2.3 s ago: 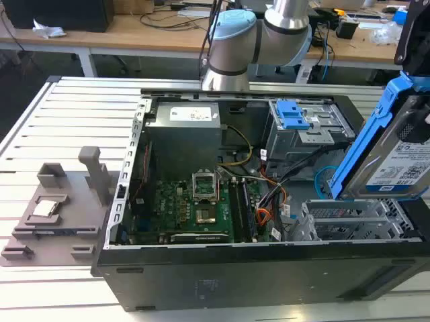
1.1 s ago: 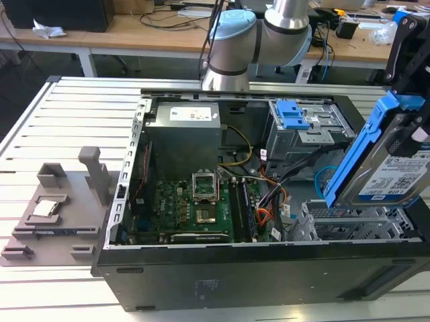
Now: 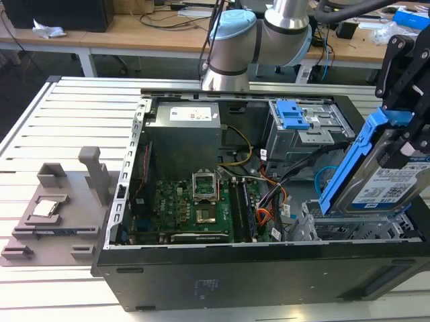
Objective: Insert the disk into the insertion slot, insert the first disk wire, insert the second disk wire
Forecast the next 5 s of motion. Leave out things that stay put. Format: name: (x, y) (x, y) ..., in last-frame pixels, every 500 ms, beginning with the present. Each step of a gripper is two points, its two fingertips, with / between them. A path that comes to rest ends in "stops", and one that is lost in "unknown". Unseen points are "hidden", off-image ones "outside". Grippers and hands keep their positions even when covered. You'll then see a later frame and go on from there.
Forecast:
hard disk in blue caddy: (388, 164) (381, 166) (375, 170) (372, 173) (368, 177) (363, 185) (358, 192) (355, 197) (342, 218) (337, 227) (337, 227)
gripper: (380, 142)/(392, 159) (373, 143)/(384, 159) (367, 147)/(377, 163) (364, 150)/(374, 166) (357, 159)/(367, 175) (353, 167)/(361, 183) (349, 173)/(357, 189) (347, 176)/(355, 192) (346, 174)/(356, 194) (347, 177)/(354, 192) (350, 184)/(350, 184)

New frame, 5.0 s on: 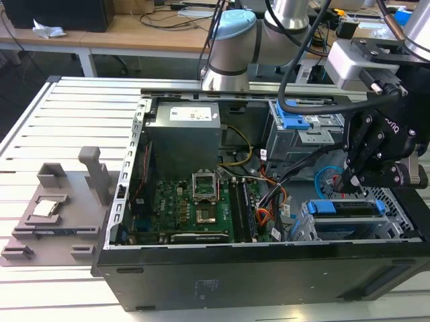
gripper: (350, 184)/(350, 184) (350, 184)/(350, 185) (350, 184)/(350, 185) (361, 184)/(361, 184) (369, 183)/(369, 183) (377, 182)/(377, 182) (385, 180)/(385, 180) (382, 176)/(382, 177) (372, 170)/(372, 170) stops

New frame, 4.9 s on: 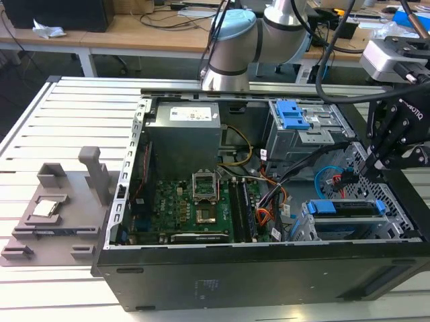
gripper: (371, 169)/(371, 169) (368, 164)/(374, 174) (368, 164)/(373, 174) (368, 164)/(373, 174) (366, 165)/(371, 175) (365, 166)/(370, 177) (364, 167)/(370, 178) (363, 169)/(368, 180) (360, 168)/(365, 178) (357, 168)/(362, 178) (359, 172)/(361, 175)

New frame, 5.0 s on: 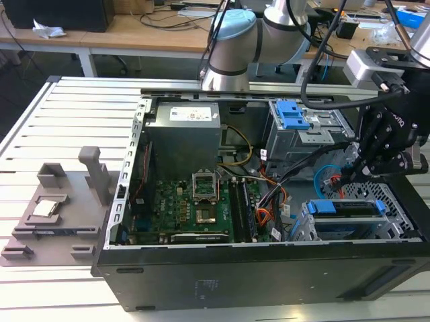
red power wire with black connector: (339, 182) (340, 183) (342, 183) (345, 184) (347, 185) (348, 187) (349, 188) (349, 189) (349, 191) stops
gripper: (359, 172)/(361, 175) (359, 172)/(361, 175) (367, 172)/(369, 175) (371, 174)/(373, 178) (372, 177)/(374, 180) (373, 179)/(375, 183) (375, 182)/(377, 185) (376, 184)/(378, 187) (375, 187)/(377, 191) (374, 191)/(376, 194) (373, 192)/(375, 196)

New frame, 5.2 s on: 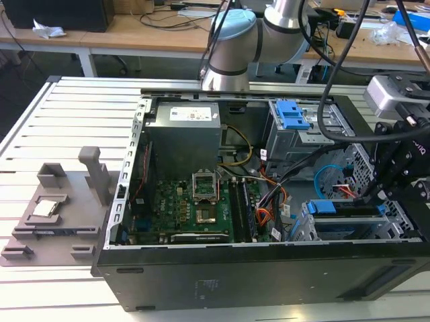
gripper: (373, 192)/(374, 196) (372, 191)/(373, 194) (371, 191)/(373, 195) (370, 195)/(372, 198) (369, 196)/(371, 200) (368, 194)/(372, 202) (377, 182)/(381, 189) (390, 172)/(390, 172) (391, 170)/(392, 170) (392, 169)/(392, 170) (389, 165)/(394, 173)

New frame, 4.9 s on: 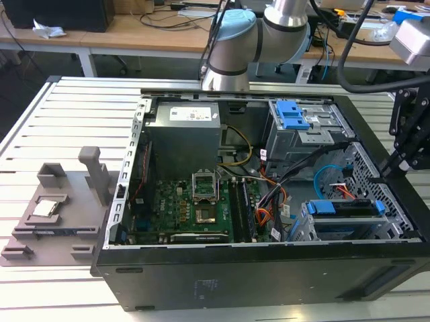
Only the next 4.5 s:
gripper: (391, 167)/(393, 171) (388, 162)/(397, 176) (387, 162)/(398, 176) (374, 159)/(384, 173) (356, 157)/(365, 170) (346, 157)/(354, 170) (343, 160)/(352, 173) (343, 161)/(352, 173) (346, 165)/(349, 168) (351, 174)/(353, 177)

